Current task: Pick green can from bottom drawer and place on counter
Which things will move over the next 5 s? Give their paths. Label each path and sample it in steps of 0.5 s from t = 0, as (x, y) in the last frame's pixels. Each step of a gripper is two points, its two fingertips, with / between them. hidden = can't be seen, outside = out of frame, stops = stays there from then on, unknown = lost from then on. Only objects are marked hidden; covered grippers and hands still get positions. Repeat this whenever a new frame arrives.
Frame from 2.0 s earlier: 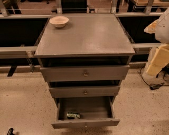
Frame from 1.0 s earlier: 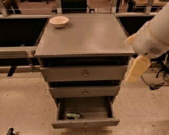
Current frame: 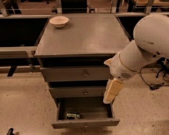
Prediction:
robot gripper: (104, 63)/(106, 102) (93, 68)/(95, 107) (87, 71)/(87, 110) (84, 73)/(85, 110) (80, 76)/(81, 112) (77, 78)/(78, 113) (77, 80)/(78, 113) (78, 89)/(79, 121) (78, 95)/(78, 127) (80, 95)/(79, 125) (84, 94)/(83, 123)

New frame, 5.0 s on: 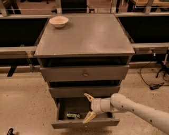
robot gripper: (84, 94)/(83, 123) (86, 98)/(86, 126) (85, 99)/(85, 122) (84, 102)/(84, 118) (84, 104)/(83, 118) (83, 105)/(82, 117) (82, 104)/(80, 117) (79, 105)/(78, 116) (78, 107)/(77, 117) (76, 108)/(76, 118) (75, 108)/(75, 118)

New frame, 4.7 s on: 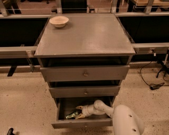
green can: (72, 115) (72, 115) (72, 114) (71, 114) (73, 114) (77, 114) (80, 113) (82, 114) (87, 108) (94, 96) (101, 77)
robot gripper: (76, 108)/(75, 118) (75, 108)/(74, 118) (75, 108)/(74, 117) (75, 109)/(74, 117) (76, 109)/(76, 117) (81, 107)/(79, 115) (85, 106)/(83, 115) (87, 106)/(85, 115) (93, 100)/(90, 110) (100, 88)/(97, 99) (107, 69)/(105, 80)

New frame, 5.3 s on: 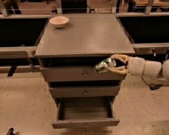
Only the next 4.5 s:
green can: (105, 65) (107, 55) (108, 49) (108, 44) (105, 41) (104, 40) (104, 38) (110, 43) (112, 44) (112, 45)
robot gripper: (111, 56)/(108, 69) (113, 45)/(110, 57) (114, 38)/(111, 51) (114, 33)/(111, 46) (111, 31)/(107, 43) (111, 31)/(106, 42) (112, 30)/(106, 40) (120, 23)/(105, 49) (123, 21)/(105, 51) (126, 30)/(110, 60)

